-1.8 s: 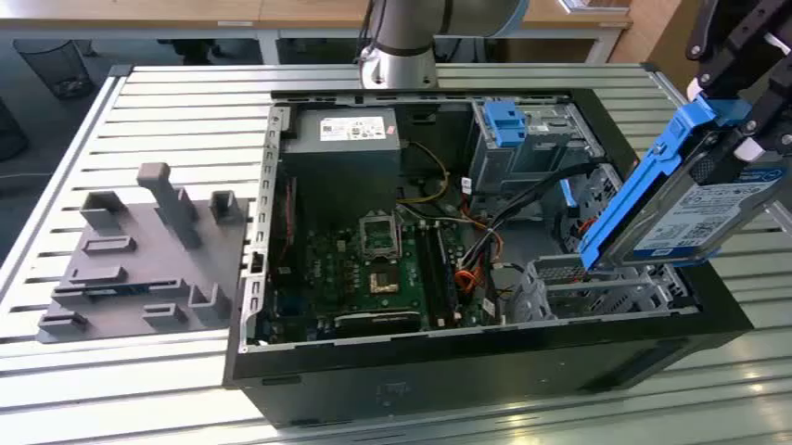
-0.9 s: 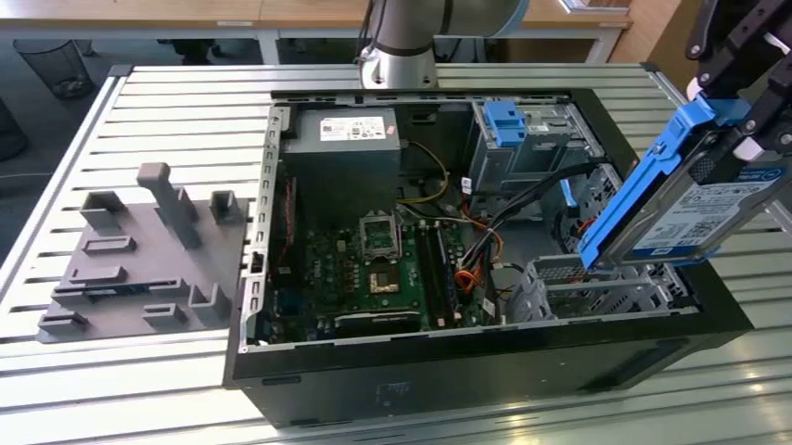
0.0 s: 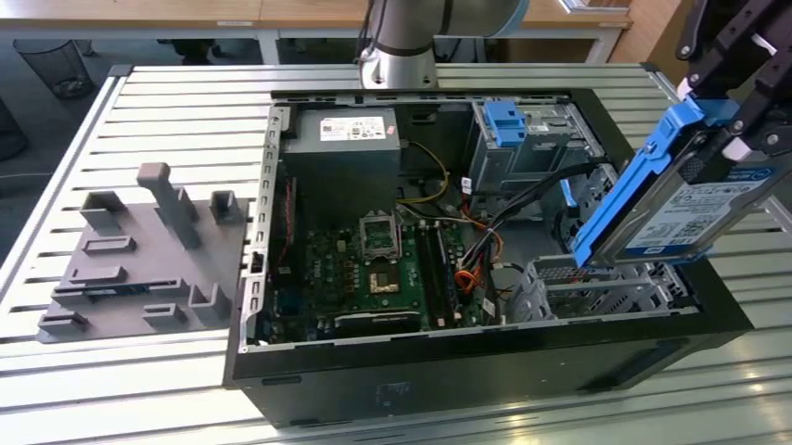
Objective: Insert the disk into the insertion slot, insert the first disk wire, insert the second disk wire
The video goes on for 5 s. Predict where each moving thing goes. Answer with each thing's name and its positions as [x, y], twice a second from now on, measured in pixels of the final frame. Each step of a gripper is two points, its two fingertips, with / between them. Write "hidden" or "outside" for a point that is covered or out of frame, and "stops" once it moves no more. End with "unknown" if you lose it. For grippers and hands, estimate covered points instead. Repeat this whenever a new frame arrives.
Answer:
hard disk in blue caddy: [689, 189] [685, 191] [680, 194] [676, 196] [671, 198] [667, 201] [663, 204] [659, 207] [654, 210] [650, 213] [647, 214]
gripper: [670, 142]/[692, 173] [661, 145]/[683, 175] [654, 148]/[675, 178] [649, 151]/[669, 181] [645, 156]/[665, 185] [642, 159]/[662, 189] [639, 164]/[658, 193] [634, 168]/[653, 198] [631, 171]/[649, 200] [626, 173]/[643, 202] [622, 175]/[639, 203]

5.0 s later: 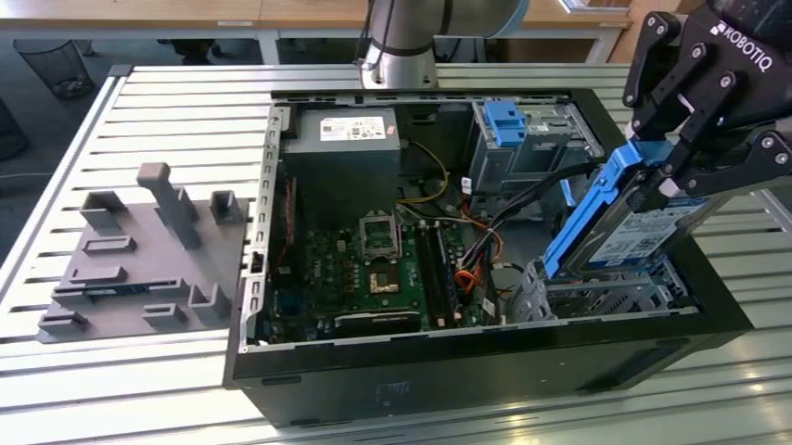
hard disk in blue caddy: [647, 214] [645, 215] [643, 216] [641, 219] [639, 221] [637, 223] [634, 225] [631, 228] [628, 231] stops
gripper: [622, 175]/[639, 203] [618, 175]/[635, 203] [616, 177]/[633, 205] [614, 179]/[631, 207] [613, 182]/[629, 209] [611, 184]/[626, 212] [609, 187]/[624, 215] [607, 190]/[622, 217] [605, 193]/[620, 220] stops

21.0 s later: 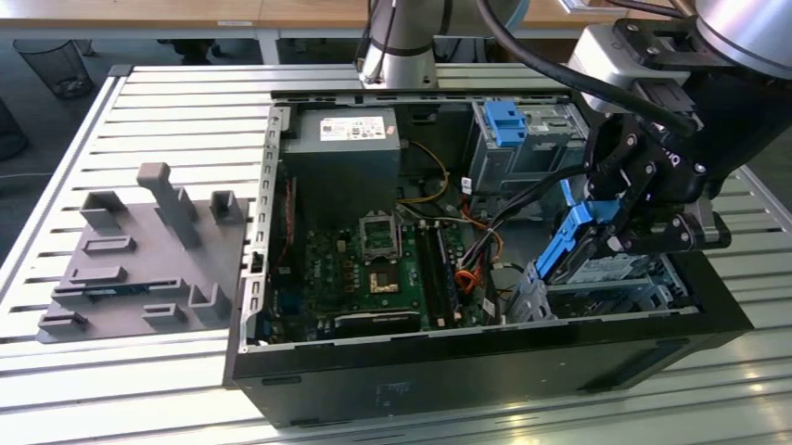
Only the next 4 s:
hard disk in blue caddy: [599, 258] [599, 260] [598, 261] [597, 261] [596, 262] [595, 264] [593, 268] [581, 286] [569, 304]
gripper: [583, 226]/[596, 252] [583, 227]/[595, 253] [582, 228]/[594, 254] [581, 229]/[594, 255] [580, 230]/[593, 257] [580, 231]/[592, 258] [579, 233]/[591, 259] [576, 230]/[592, 265] [574, 231]/[591, 269]

